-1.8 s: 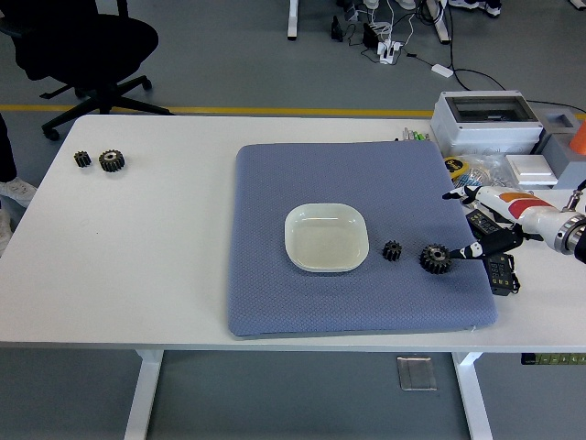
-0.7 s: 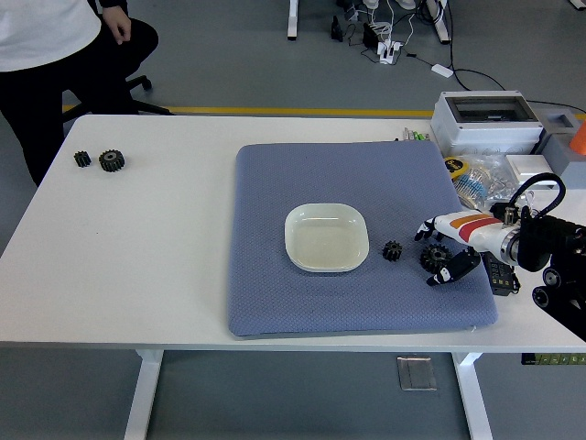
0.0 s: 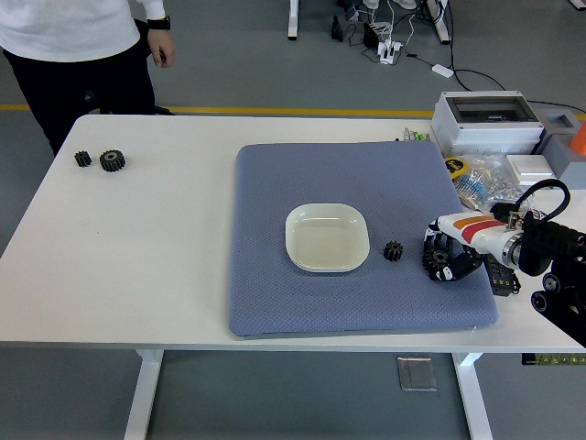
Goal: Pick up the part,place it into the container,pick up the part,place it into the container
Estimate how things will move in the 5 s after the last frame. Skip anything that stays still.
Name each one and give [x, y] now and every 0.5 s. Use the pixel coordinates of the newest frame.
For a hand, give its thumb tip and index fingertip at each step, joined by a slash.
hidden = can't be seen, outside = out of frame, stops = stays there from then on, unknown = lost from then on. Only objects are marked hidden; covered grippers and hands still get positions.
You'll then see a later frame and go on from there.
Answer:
large black gear: [438, 259] [434, 246] [400, 227] [350, 220] [322, 231] [319, 240] [311, 244] stops
five-fingered robot hand: [431, 277]/[426, 255] [427, 263]/[423, 239] [394, 244]/[389, 218] [344, 237]/[339, 211] [316, 249]/[310, 224] [318, 252]/[308, 227] [327, 236]/[313, 189] [375, 234]/[365, 190] [406, 251]/[399, 216] [397, 264]/[389, 229] [387, 266]/[385, 239]
human hand: [158, 66]/[167, 66] [153, 64]/[161, 64] [147, 63]/[155, 63] stops

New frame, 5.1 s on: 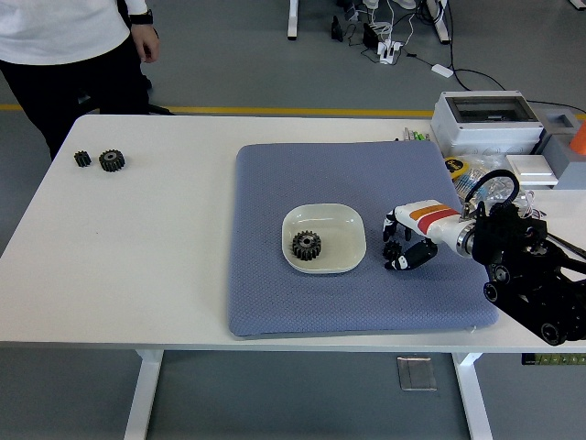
small black gear: [392, 250] [393, 250] [393, 251] [394, 252] [396, 246] [394, 233] [356, 225] [314, 224] [303, 229] [301, 235] [301, 236]
five-fingered robot hand: [385, 266]/[385, 241] [385, 260]/[385, 245] [385, 262]/[385, 249] [387, 264]/[385, 250] [391, 258]/[386, 240] [388, 246]/[383, 226] [351, 238]/[347, 218] [310, 238]/[305, 217] [300, 243]/[293, 221] [298, 248]/[291, 226] [301, 239]/[294, 216]

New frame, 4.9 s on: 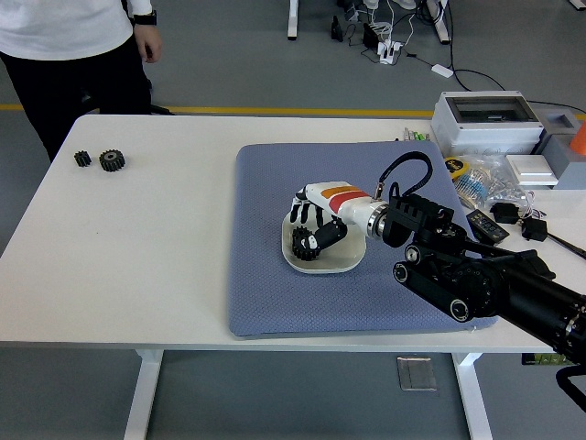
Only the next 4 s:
five-fingered robot hand: [300, 245]/[292, 222] [306, 214]/[302, 191] [398, 159]/[388, 138] [485, 123]/[469, 102] [544, 157]/[523, 130] [559, 171]/[538, 142] [561, 171]/[538, 144] [564, 172]/[542, 145] [559, 178]/[537, 149]

